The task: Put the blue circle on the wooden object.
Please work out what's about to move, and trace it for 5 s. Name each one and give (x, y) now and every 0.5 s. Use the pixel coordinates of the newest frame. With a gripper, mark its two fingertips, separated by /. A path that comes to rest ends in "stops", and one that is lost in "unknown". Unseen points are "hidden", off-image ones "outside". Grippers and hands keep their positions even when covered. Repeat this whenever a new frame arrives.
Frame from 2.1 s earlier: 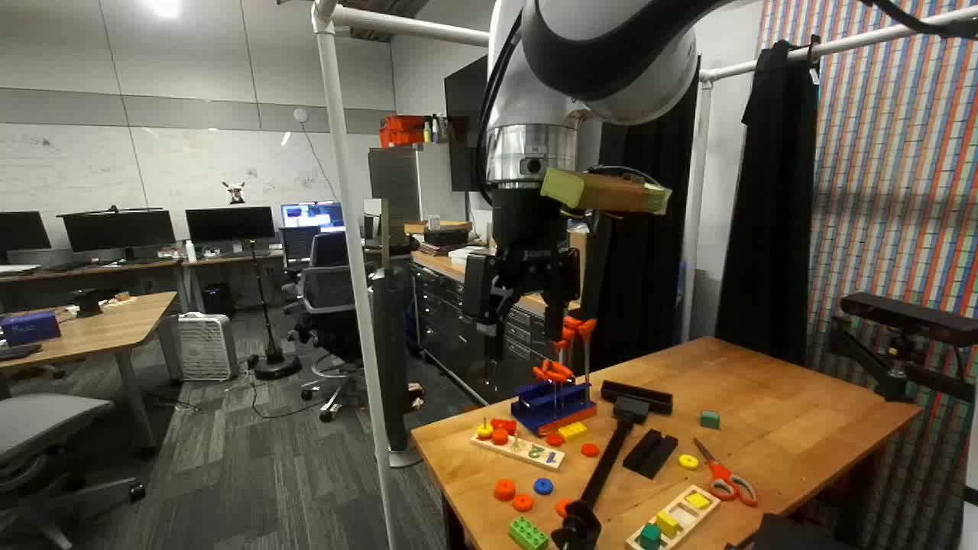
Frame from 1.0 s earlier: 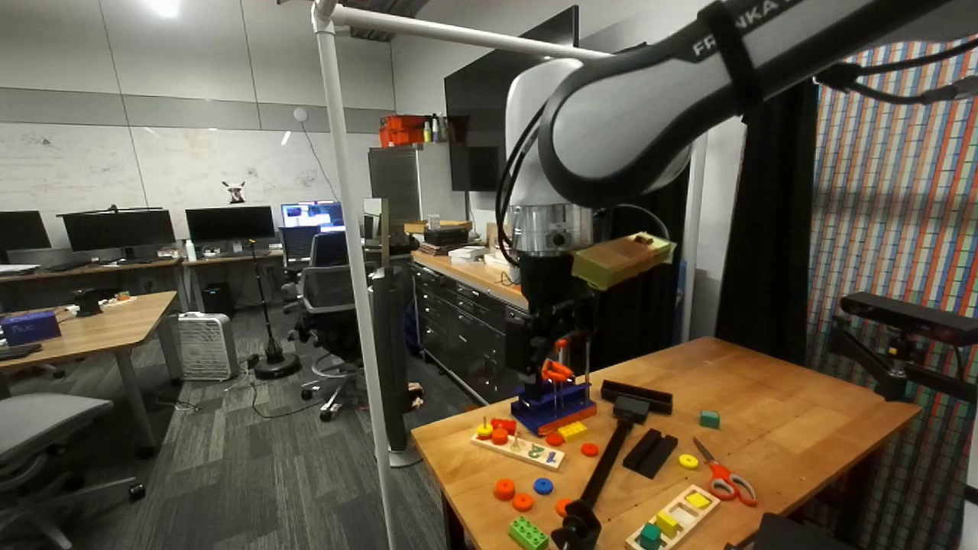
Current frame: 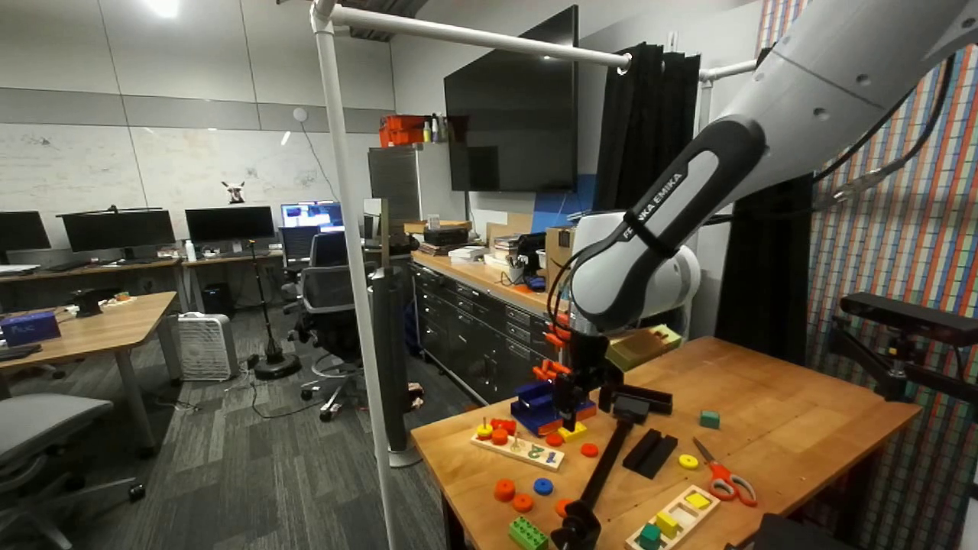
blue ring: (542, 486) (542, 486) (542, 486) (542, 486) (542, 486) (542, 486) (542, 486) (545, 484) (546, 477) (542, 463) (541, 453)
gripper: (603, 408)/(571, 427) (588, 431)/(556, 446) (585, 441)/(554, 454) (573, 463)/(542, 477) (567, 471)/(536, 485) (564, 474)/(533, 489) (563, 474)/(532, 490) (561, 475)/(533, 490) (551, 477)/(536, 485) (548, 463)/(534, 471) (536, 421)/(521, 430)

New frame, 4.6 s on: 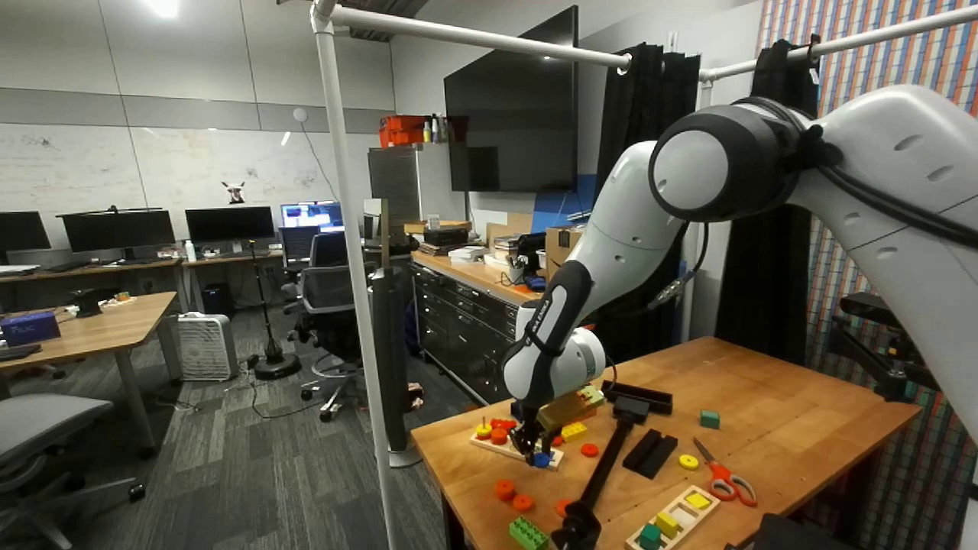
blue ring: (541, 460) (541, 451) (541, 442) (540, 436) (537, 436) (534, 437) (532, 437) (532, 437) (531, 439) (529, 442) (533, 450)
gripper: (545, 454)/(531, 462) (536, 419)/(522, 427) (544, 427)/(530, 435) (547, 431)/(533, 439) (546, 431)/(532, 439) (541, 433)/(527, 441) stops

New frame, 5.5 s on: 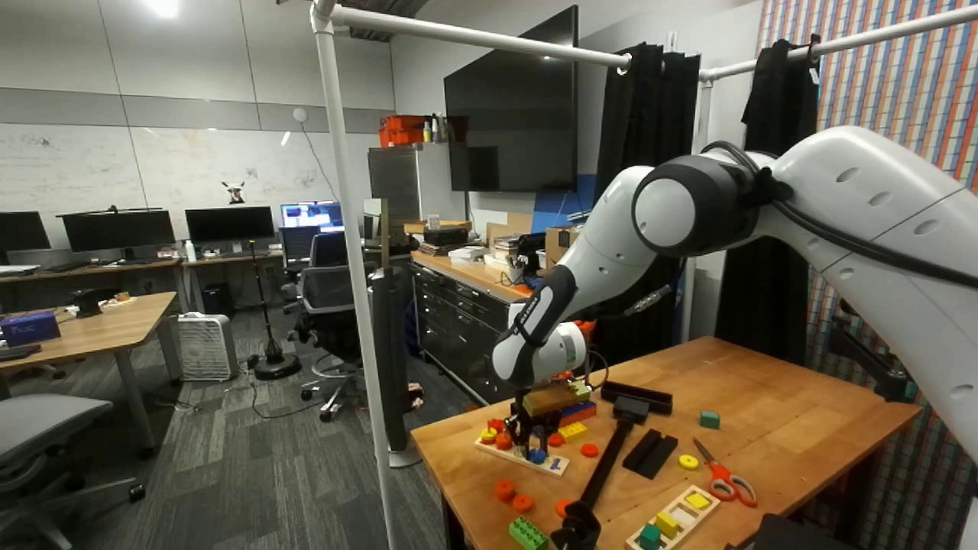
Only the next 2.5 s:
gripper: (543, 451)/(528, 456) (550, 445)/(518, 458) (535, 395)/(501, 410) (550, 349)/(510, 364) (587, 316)/(541, 330) (643, 302)/(591, 311)

